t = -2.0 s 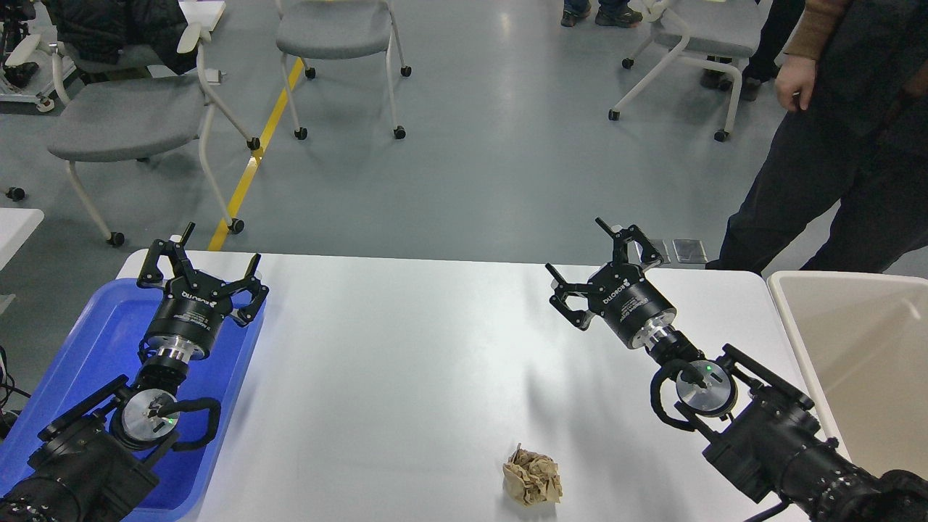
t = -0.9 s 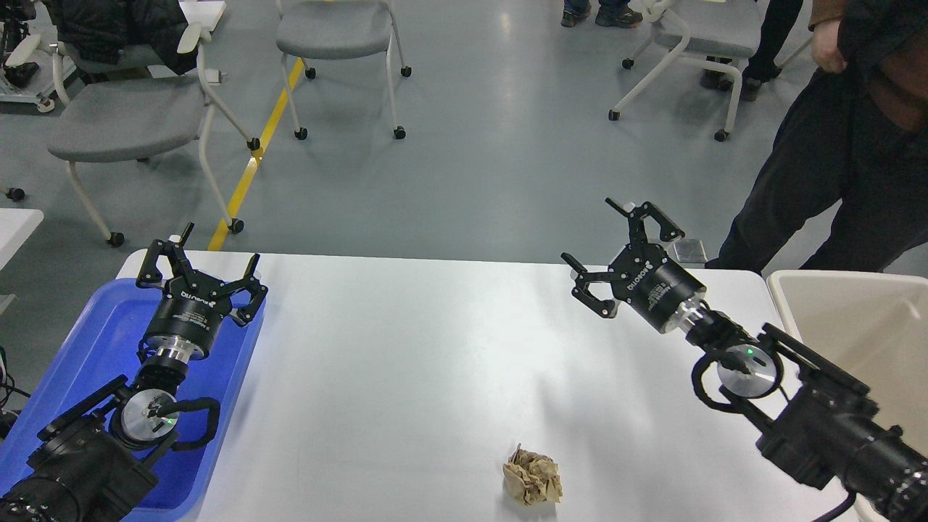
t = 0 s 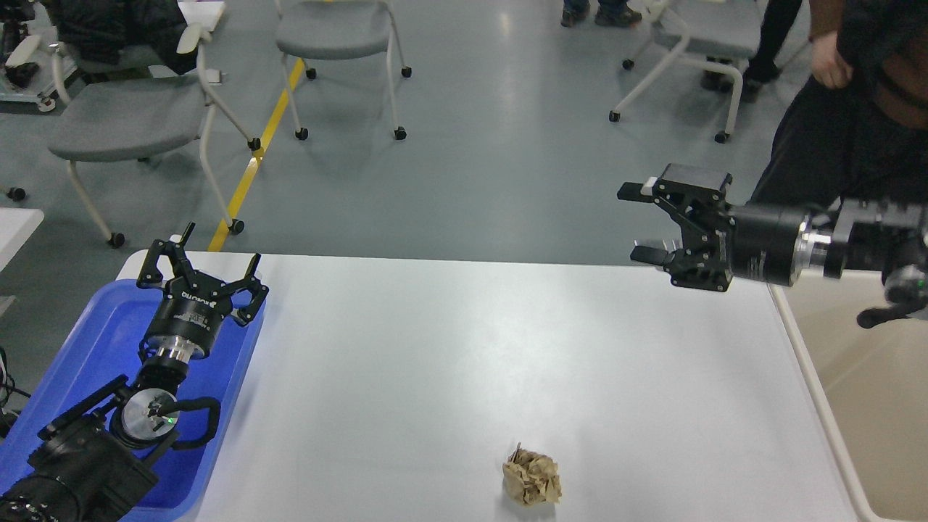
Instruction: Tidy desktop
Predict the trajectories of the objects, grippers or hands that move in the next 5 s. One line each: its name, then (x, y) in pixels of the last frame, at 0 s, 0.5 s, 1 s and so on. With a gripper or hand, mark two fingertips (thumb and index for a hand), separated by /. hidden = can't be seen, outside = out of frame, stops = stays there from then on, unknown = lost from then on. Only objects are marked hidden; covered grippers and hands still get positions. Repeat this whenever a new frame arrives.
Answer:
person's hand: (848, 78)/(840, 87) (838, 94)/(828, 100) (838, 97)/(827, 103) (837, 97)/(827, 103) (836, 100)/(826, 106) stops
robot's right gripper: (623, 175)/(628, 235) (603, 166)/(632, 216) (464, 219)/(529, 227) (417, 308)/(483, 293) (425, 390)/(486, 372) (447, 421)/(500, 393) (469, 443)/(517, 416) (486, 464)/(535, 441) (491, 483)/(539, 461) (492, 480)/(522, 467) (509, 467)/(509, 467)

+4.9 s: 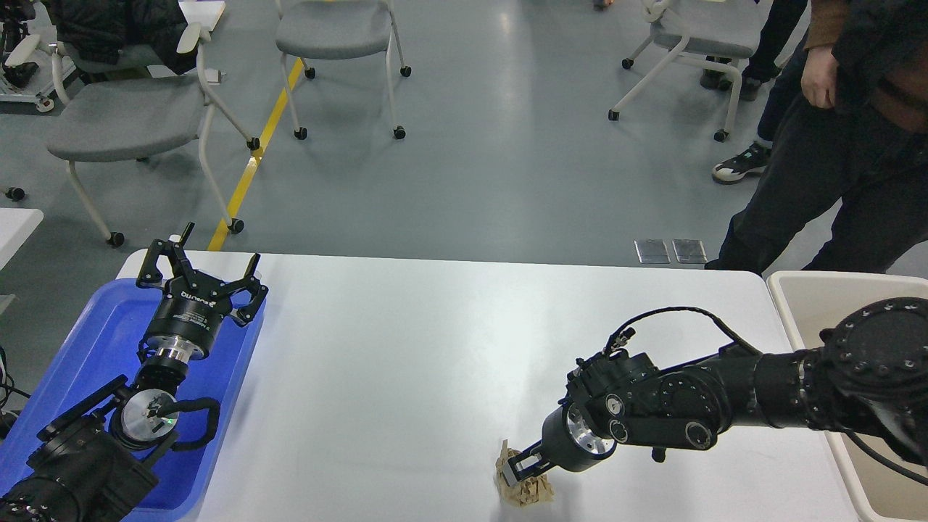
crumpled brown paper ball: (525, 477) (540, 450) (547, 390) (558, 316) (675, 265) (784, 234) (867, 257) (887, 323) (879, 358) (880, 372) hidden
robot's right gripper: (507, 469)/(507, 469) (520, 461)/(520, 461) (524, 378)/(524, 378) (526, 302)/(526, 302) (648, 242)/(648, 242) (787, 200)/(787, 200) (906, 241)/(906, 241) (916, 331)/(916, 331) (904, 372)/(904, 372) (927, 363)/(882, 405) outside/(891, 401)

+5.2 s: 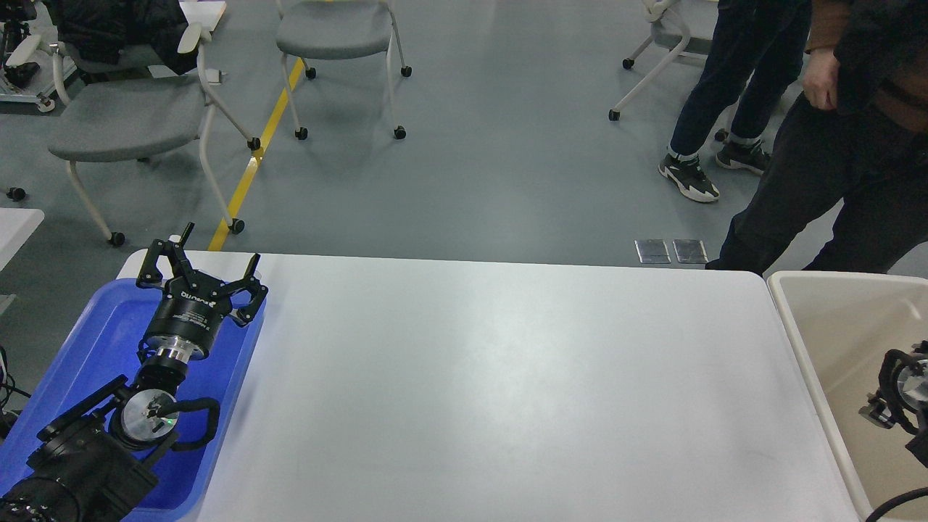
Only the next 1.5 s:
robot's right gripper: outside/(890, 398) (868, 288)/(829, 334) (737, 174)/(695, 221) (618, 158)/(572, 202)

